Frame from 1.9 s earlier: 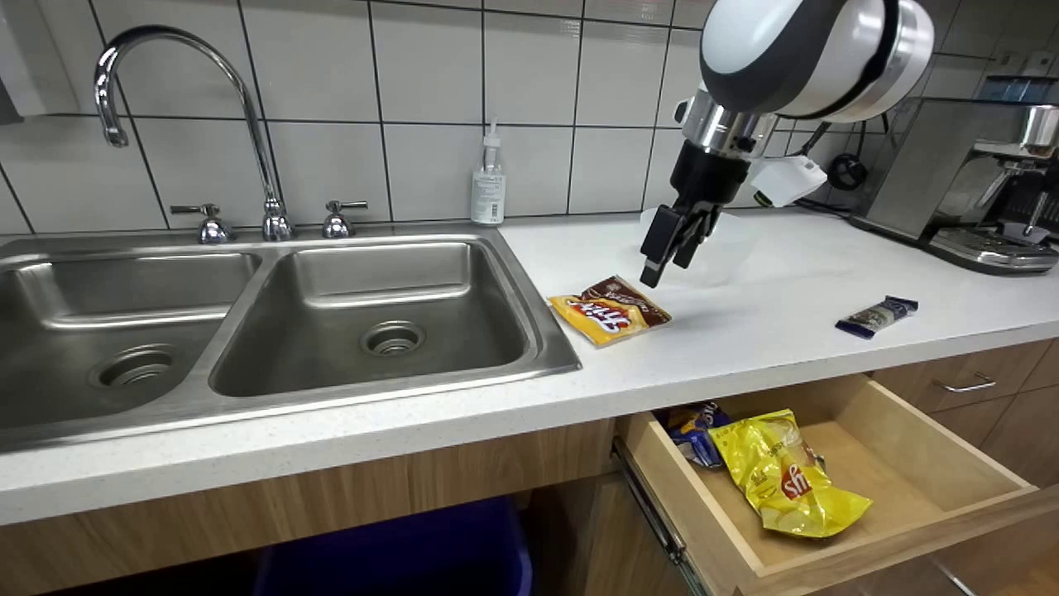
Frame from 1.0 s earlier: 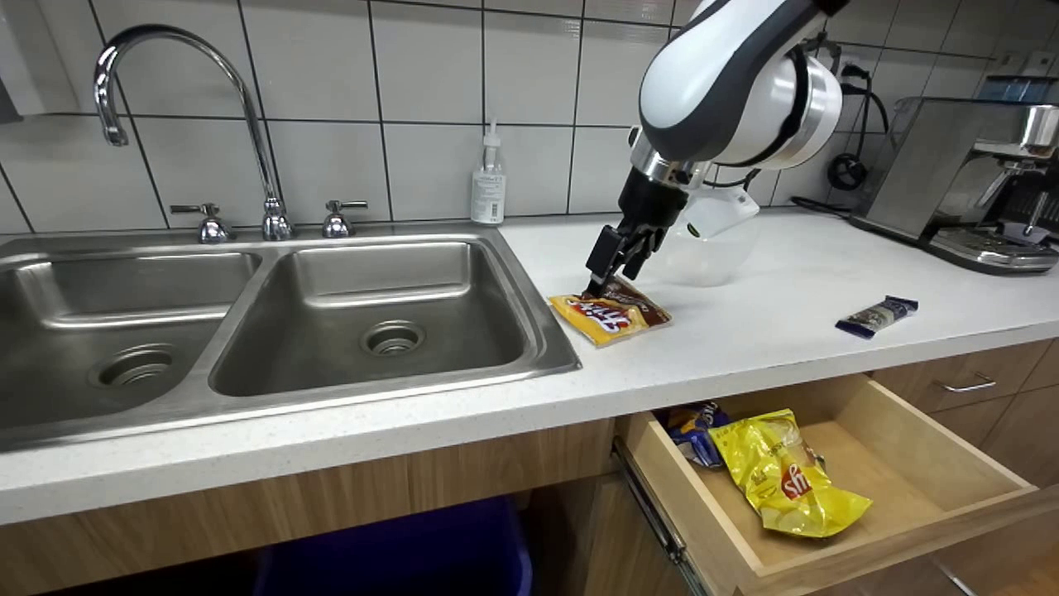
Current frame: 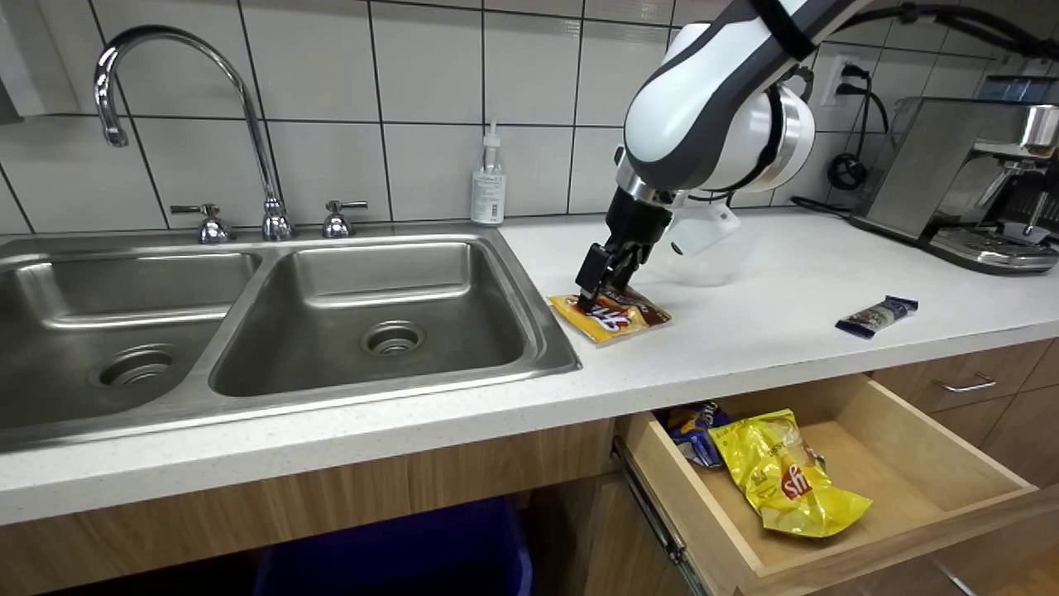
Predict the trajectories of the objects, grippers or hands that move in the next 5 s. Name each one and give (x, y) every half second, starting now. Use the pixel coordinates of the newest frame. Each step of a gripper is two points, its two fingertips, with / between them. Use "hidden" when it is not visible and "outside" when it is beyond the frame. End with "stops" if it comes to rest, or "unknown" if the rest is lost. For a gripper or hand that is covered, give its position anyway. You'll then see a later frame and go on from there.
orange and brown Fritos bag: (609, 311) (609, 313) (617, 313) (627, 317) (644, 328) (672, 339) (696, 356) (720, 374) (731, 412) (731, 434) (731, 434)
gripper: (615, 287)/(586, 307) (616, 289)/(587, 310) (622, 291)/(594, 313) (631, 295)/(604, 318) (647, 304)/(621, 329) (675, 314)/(648, 339) (696, 327)/(663, 352) (723, 340)/(685, 366) (765, 356)/(729, 386) (809, 344)/(774, 374) (828, 323)/(793, 351)

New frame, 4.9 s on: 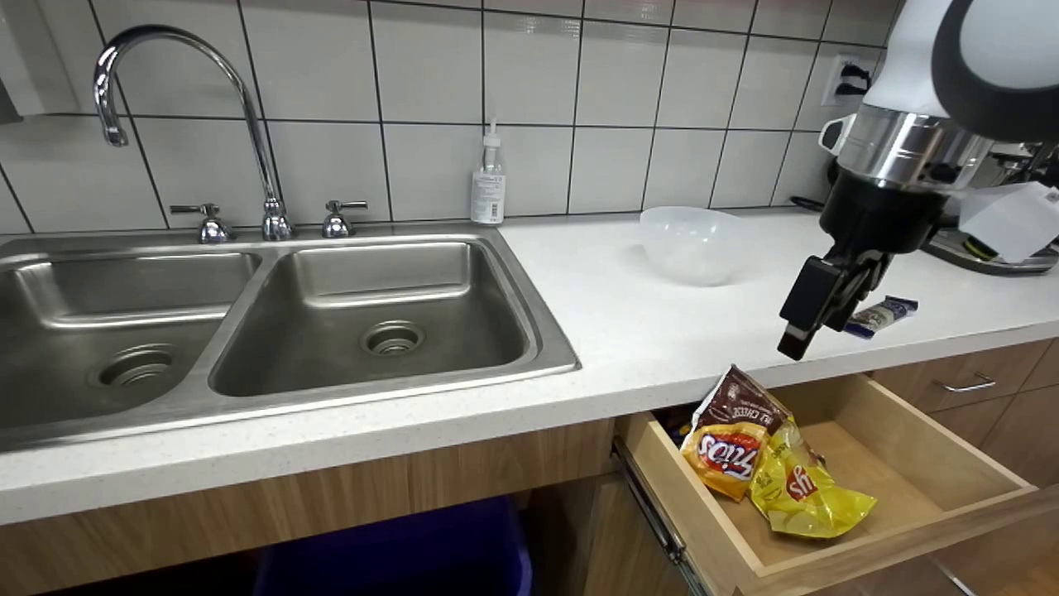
orange and brown Fritos bag: (731, 434) (731, 434) (731, 434) (731, 434) (731, 434) (736, 436) (742, 439) (748, 441) (762, 452) (797, 478) (777, 499)
gripper: (826, 325)/(791, 354) (815, 328)/(783, 355) (764, 334)/(735, 360) (720, 347)/(693, 375) (707, 362)/(681, 390) (710, 364)/(685, 393) (718, 370)/(696, 401) (745, 391)/(725, 425) (769, 399)/(752, 436) (805, 393)/(788, 430) (834, 380)/(816, 416)

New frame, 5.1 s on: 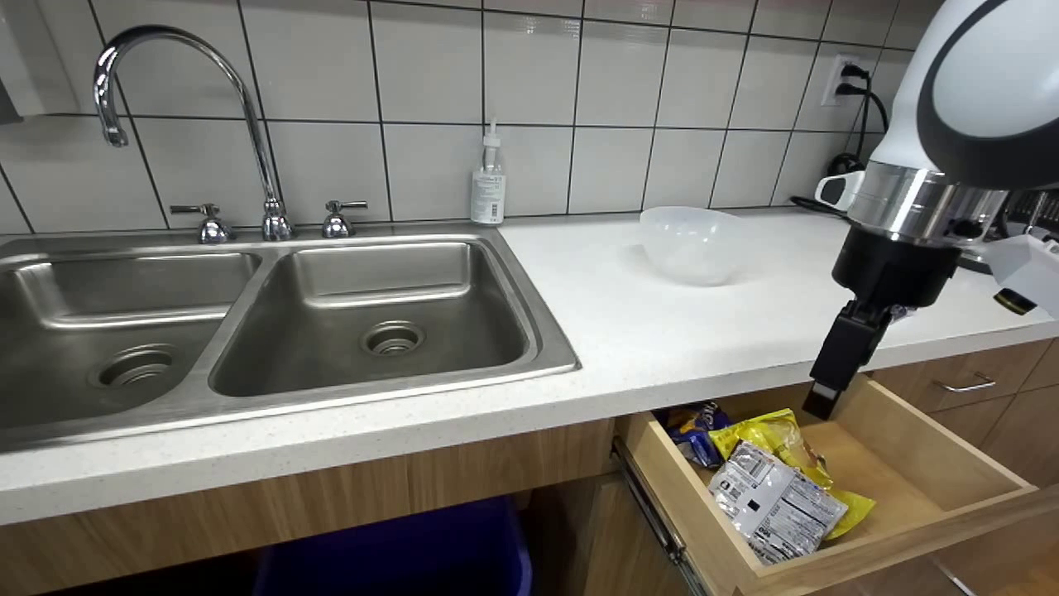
gripper: (834, 377)/(816, 412) (847, 355)/(822, 386) (882, 345)/(841, 370) (884, 345)/(842, 370) (886, 349)/(845, 375) (917, 364)/(875, 391) (956, 379)/(912, 407) (976, 394)/(932, 423) (1008, 435)/(965, 466) (1029, 482)/(986, 517) (1042, 514)/(1000, 552)

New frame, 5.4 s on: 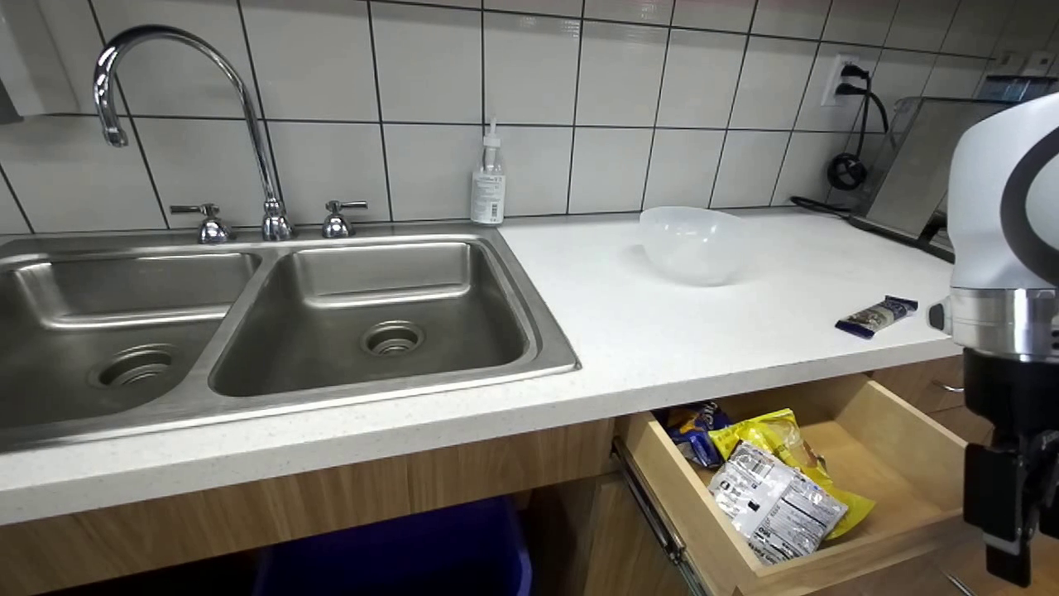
orange and brown Fritos bag: (774, 502) (774, 502) (771, 498) (759, 482) (746, 469) (738, 460) (733, 454) (724, 445) (714, 434) (703, 422) hidden
wooden drawer with metal handle: (836, 490) (836, 490) (832, 487) (818, 476) (804, 466) (794, 459) (788, 453) (777, 443) (763, 432) (744, 416) (726, 400)
yellow Lay's chip bag: (789, 477) (789, 477) (786, 473) (774, 460) (761, 448) (753, 441) (747, 434) (738, 426) (729, 416) (717, 404) hidden
blue snack packet: (697, 434) (697, 434) (695, 431) (687, 422) (679, 414) (674, 407) (671, 403) (665, 397) (662, 394) hidden hidden
gripper: (1051, 536)/(1012, 577) (1046, 559)/outside (1002, 543)/outside (973, 522)/(936, 566) (949, 499)/(900, 531) (942, 488)/(888, 515) (939, 482)/(882, 507) (929, 464)/(872, 486) (911, 448)/(855, 469) (879, 424)/(824, 443) (848, 401)/(795, 417)

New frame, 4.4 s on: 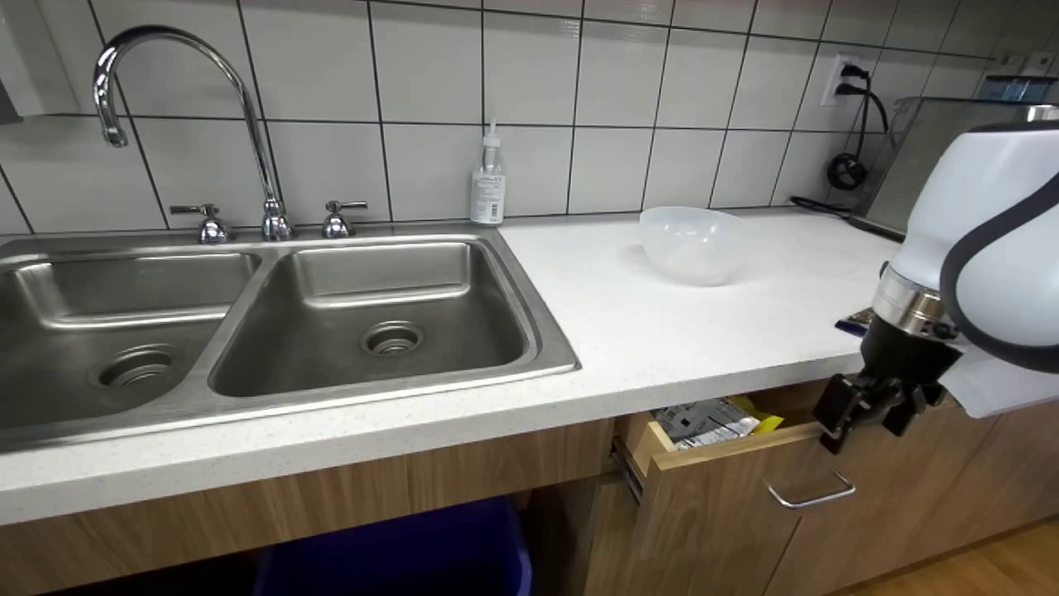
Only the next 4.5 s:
wooden drawer with metal handle: (748, 419) (729, 403) (716, 392) stops
gripper: (886, 429)/(831, 448) (854, 406)/(801, 422) (833, 390)/(781, 405) (828, 392)/(776, 407) (849, 404)/(794, 418) (885, 411)/(826, 425) (910, 389)/(847, 402) (924, 358)/(859, 371) (940, 327)/(872, 341) (951, 319)/(881, 334)

